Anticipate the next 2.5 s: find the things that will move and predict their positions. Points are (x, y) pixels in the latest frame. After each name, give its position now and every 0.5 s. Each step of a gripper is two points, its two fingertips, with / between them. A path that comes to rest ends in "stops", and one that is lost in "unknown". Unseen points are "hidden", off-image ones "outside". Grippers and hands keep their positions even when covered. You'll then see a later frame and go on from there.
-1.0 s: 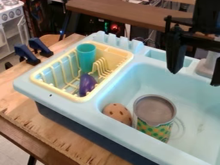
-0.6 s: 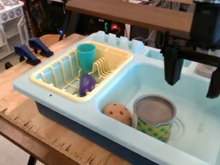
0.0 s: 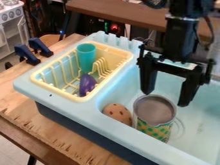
green and yellow can: (154, 121) (154, 121) (154, 121) (156, 116) (162, 103) (163, 100)
black robot gripper: (147, 94)/(181, 106) (145, 104)/(180, 116) (146, 116)/(179, 129) (151, 109)/(182, 120) (157, 94)/(186, 106) (158, 93)/(186, 103)

